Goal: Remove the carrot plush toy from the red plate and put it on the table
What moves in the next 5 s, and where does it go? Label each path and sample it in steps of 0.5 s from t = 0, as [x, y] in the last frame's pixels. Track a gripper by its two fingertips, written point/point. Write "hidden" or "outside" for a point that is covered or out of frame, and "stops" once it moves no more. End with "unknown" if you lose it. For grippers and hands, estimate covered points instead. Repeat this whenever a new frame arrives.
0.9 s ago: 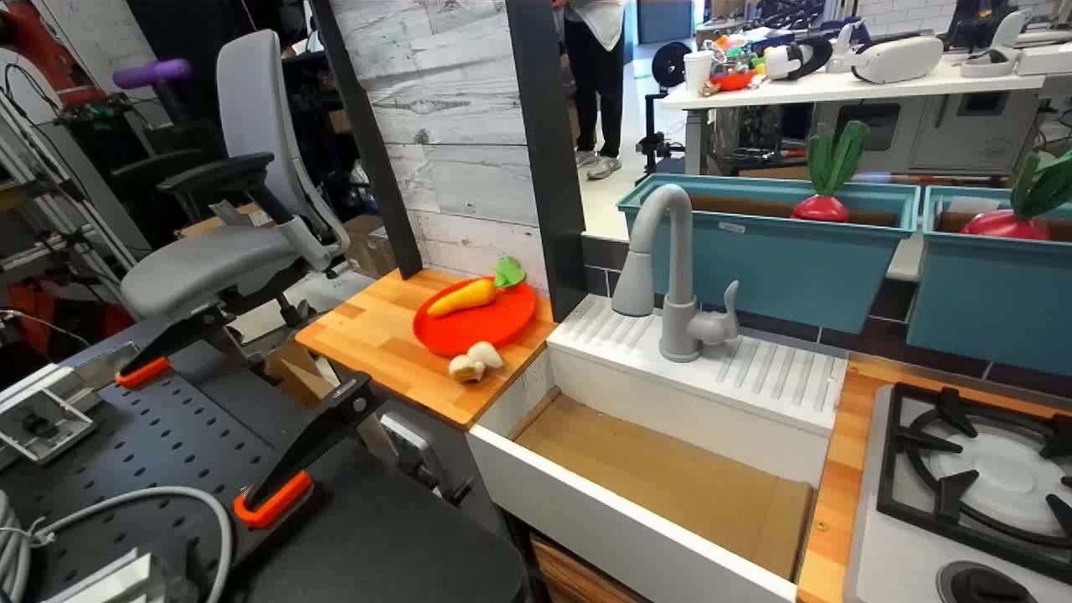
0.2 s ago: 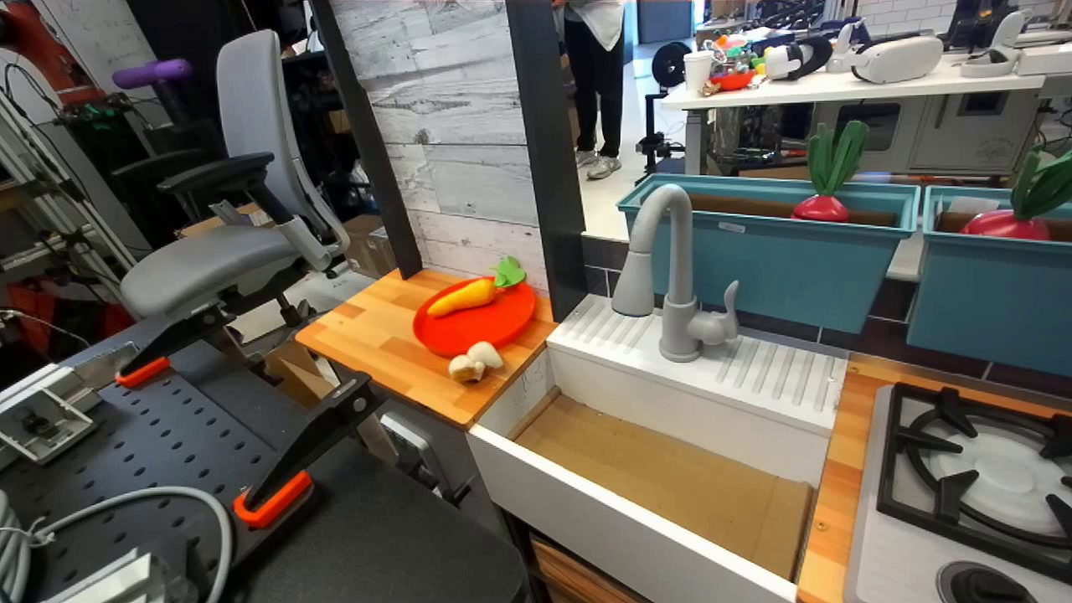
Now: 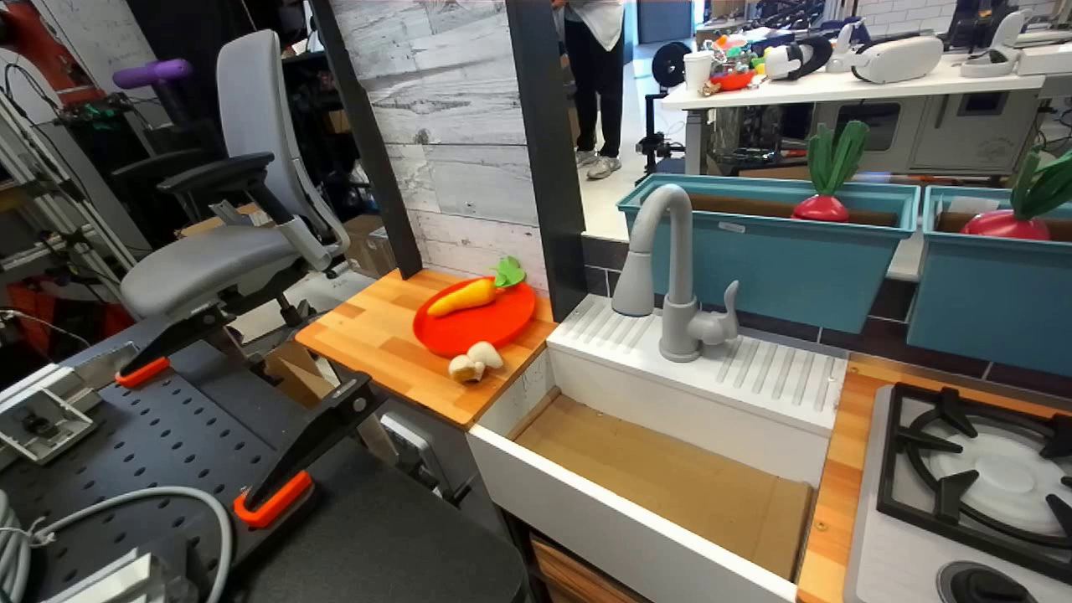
carrot plush toy: [476, 290] [476, 290] [476, 290] [476, 290] [476, 290] [476, 290] [476, 290] [473, 290] [474, 290] [454, 268] [398, 266]
black robot gripper: outside outside outside [358, 208]/[424, 221] [383, 227]/[440, 243] [413, 251]/[461, 271] [443, 275]/[481, 299] [454, 288]/[474, 302] [459, 290]/[468, 298] [443, 273]/[450, 278] [385, 270]/[393, 273]

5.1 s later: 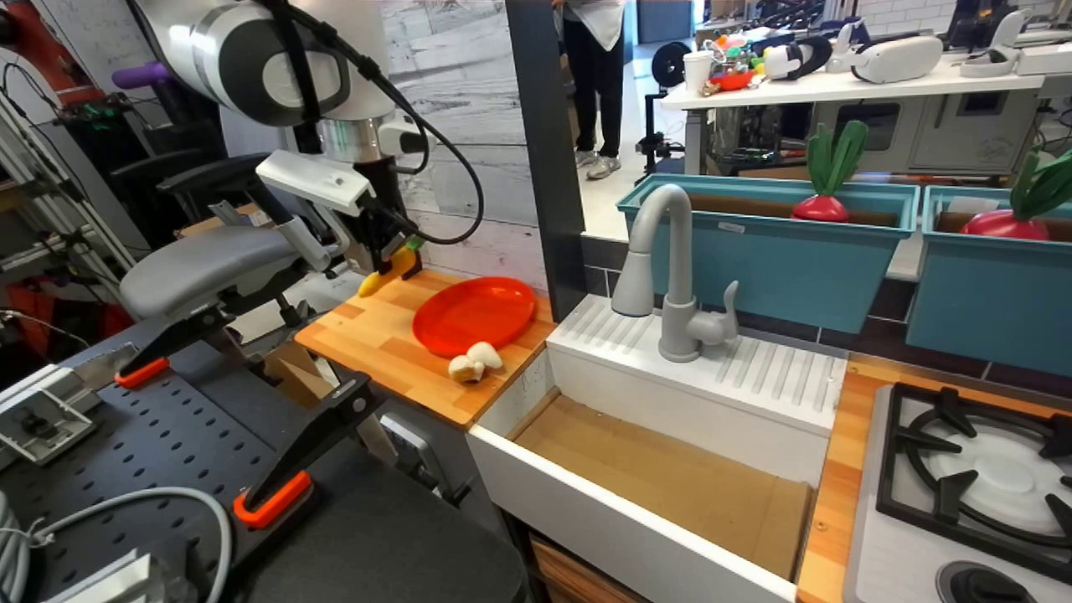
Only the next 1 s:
carrot plush toy: [390, 266] [382, 284] [374, 301]
black robot gripper: [377, 270]/[385, 273] [367, 285]/[383, 290] [357, 300]/[381, 307]

